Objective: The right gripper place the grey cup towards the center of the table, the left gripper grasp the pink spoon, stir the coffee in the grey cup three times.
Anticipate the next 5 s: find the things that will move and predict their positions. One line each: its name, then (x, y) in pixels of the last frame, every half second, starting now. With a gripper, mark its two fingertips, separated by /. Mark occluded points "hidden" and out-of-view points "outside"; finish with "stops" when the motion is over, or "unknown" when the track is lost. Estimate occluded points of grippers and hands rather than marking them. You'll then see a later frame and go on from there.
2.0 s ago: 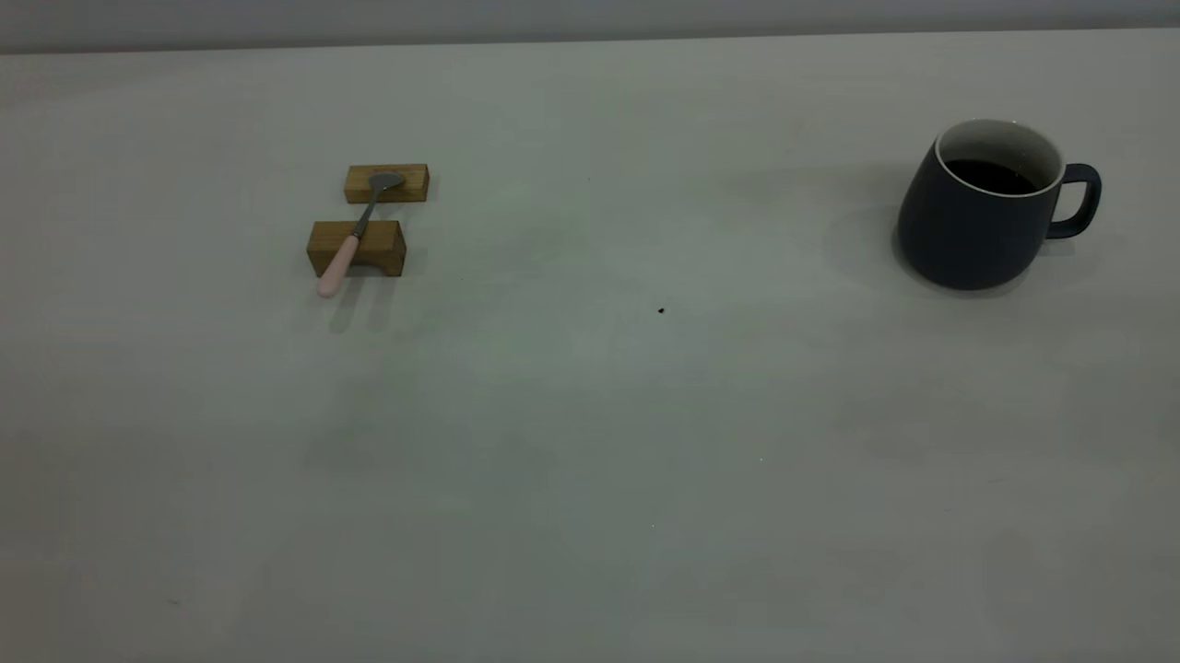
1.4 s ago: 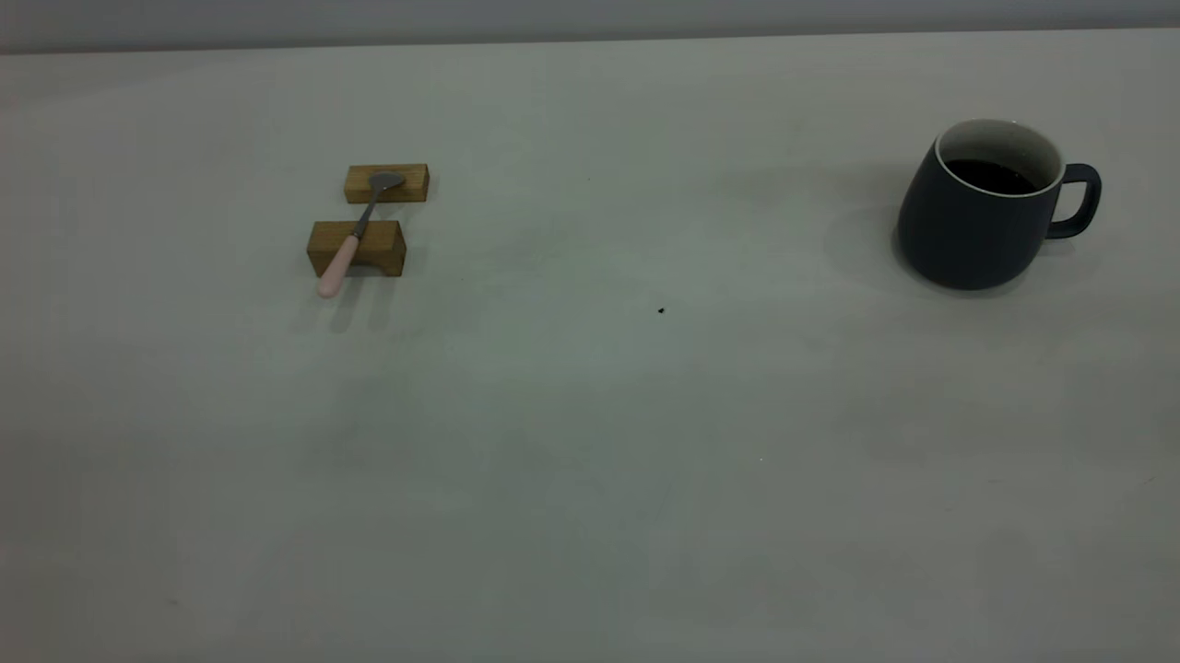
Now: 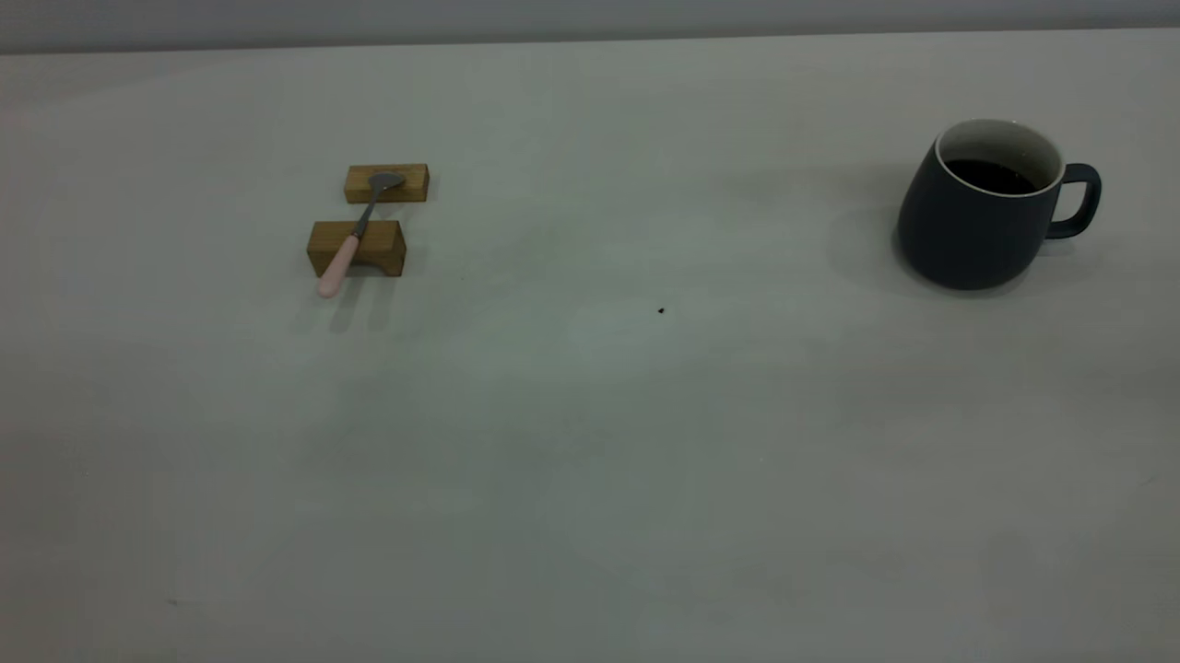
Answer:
dark grey cup of coffee: (988, 204) (988, 204) (988, 204) (988, 204) (988, 204) (943, 197) (832, 188) (707, 200) (659, 204) (639, 202) (631, 201)
robot's right gripper: outside outside (1089, 162)/(1120, 85) (1097, 215)/(1117, 150) (1090, 215)/(1112, 151) (1037, 229)/(1055, 164) (900, 228)/(910, 159) (769, 240)/(775, 167) (695, 228)/(711, 154) (711, 188)/(774, 147) outside

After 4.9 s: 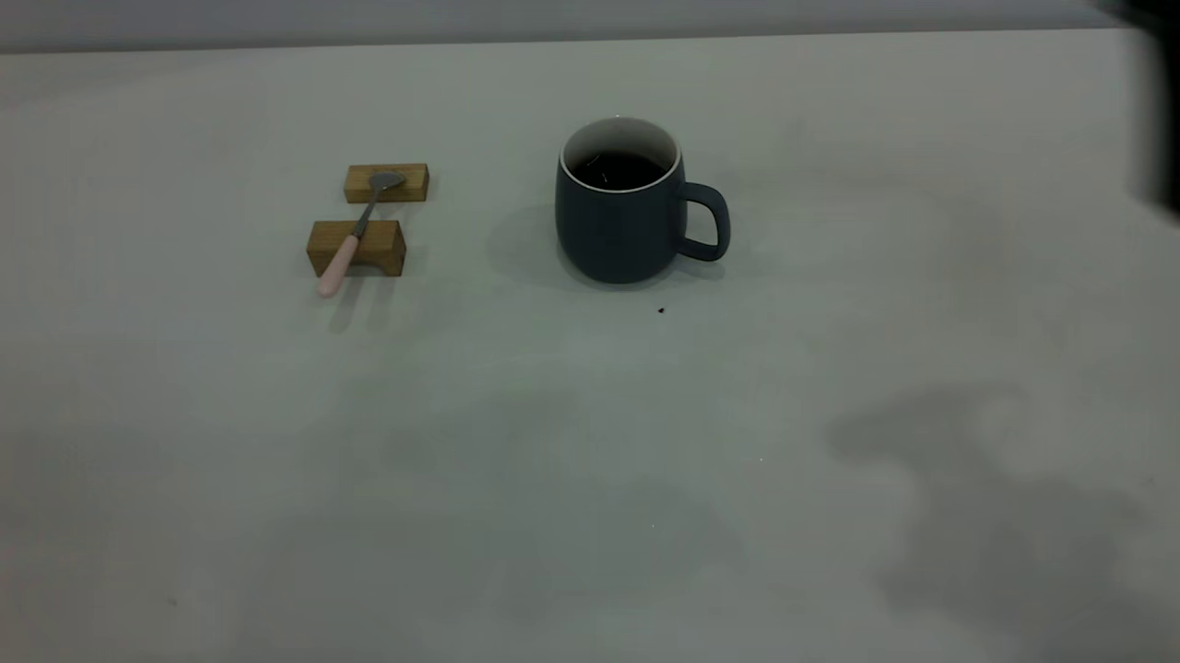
robot's left gripper: outside outside outside outside outside outside outside outside (107, 176)/(196, 178) (293, 234)/(366, 240) (303, 250)/(376, 254)
robot's right gripper: (1154, 206)/outside outside outside outside outside outside outside outside outside stops

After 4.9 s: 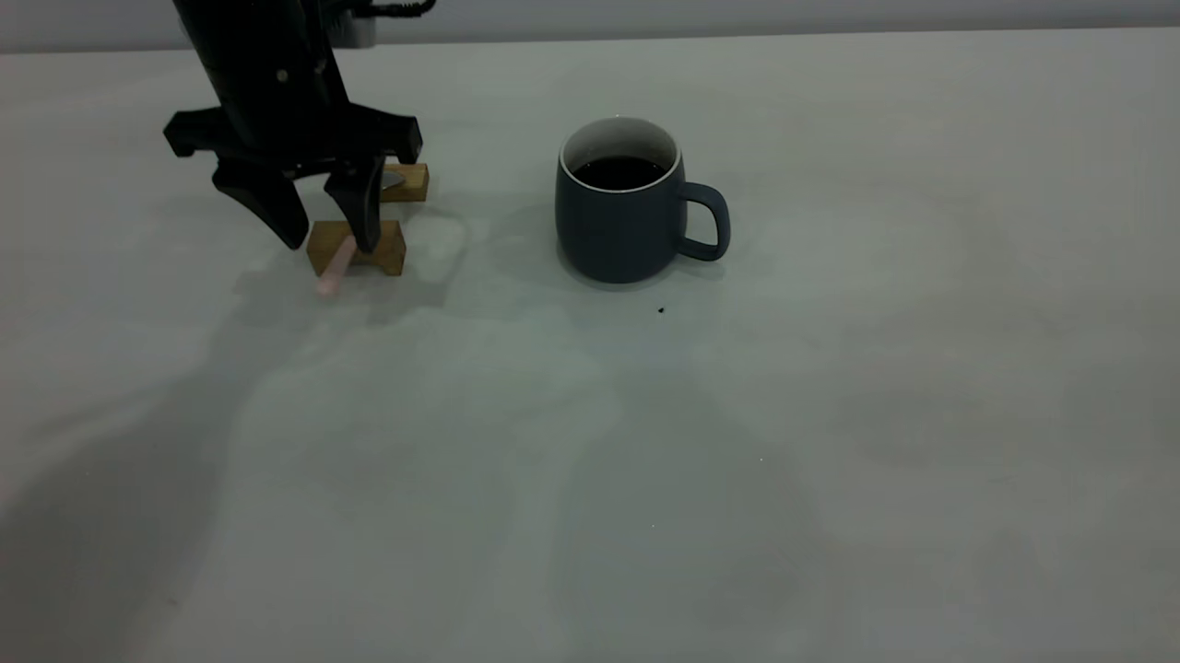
pink-handled spoon: (358, 236) (359, 236) (360, 230) (495, 50) hidden hidden (602, 54) (619, 103) (631, 119) (655, 129) (652, 131)
robot's left gripper: (301, 238)/(374, 242) (314, 288)/(384, 291) (350, 278)/(365, 278) (494, 71)/(508, 56) outside outside (654, 5)/outside (657, 70)/(650, 64) (677, 73)/(671, 67) (713, 101)/(708, 95) (651, 82)/(646, 76)

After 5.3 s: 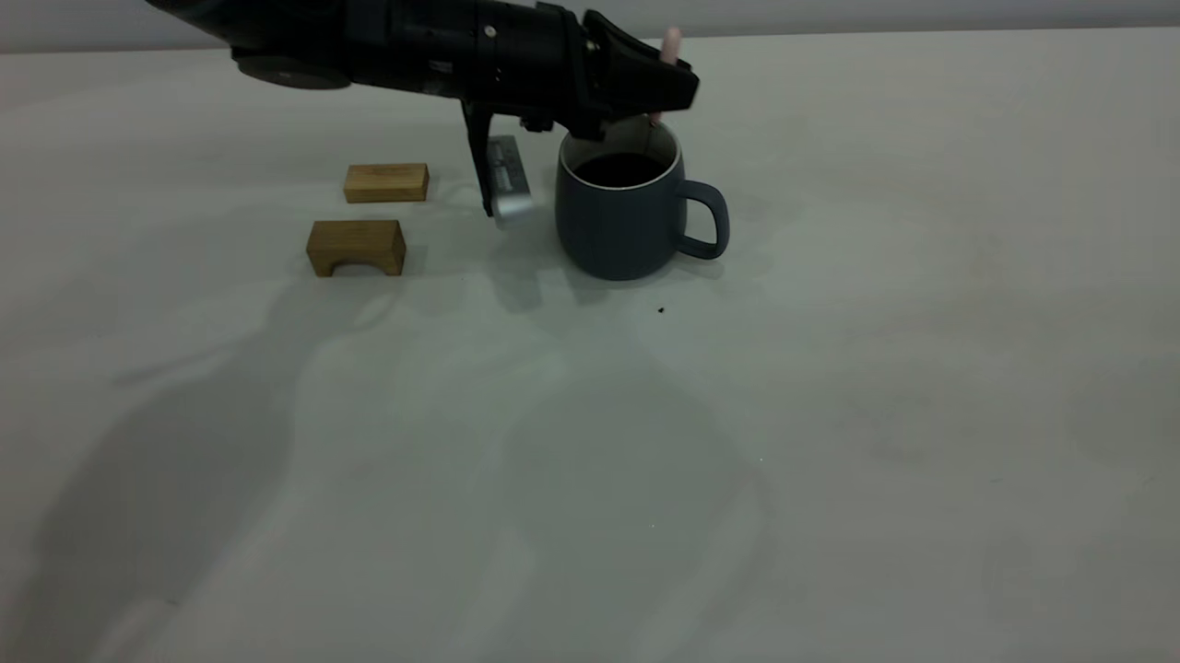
pink-handled spoon: (651, 133) (647, 132) (637, 133) (660, 144) (638, 145) (624, 146) (640, 151) (655, 155) stops
robot's left gripper: (693, 91)/(688, 83) (663, 107)/(661, 100) (682, 89)/(677, 83) (690, 136)/(688, 128) (652, 110)/(648, 103) (669, 126)/(666, 112) (588, 197)/(633, 126) (546, 92)/(601, 22) outside outside outside

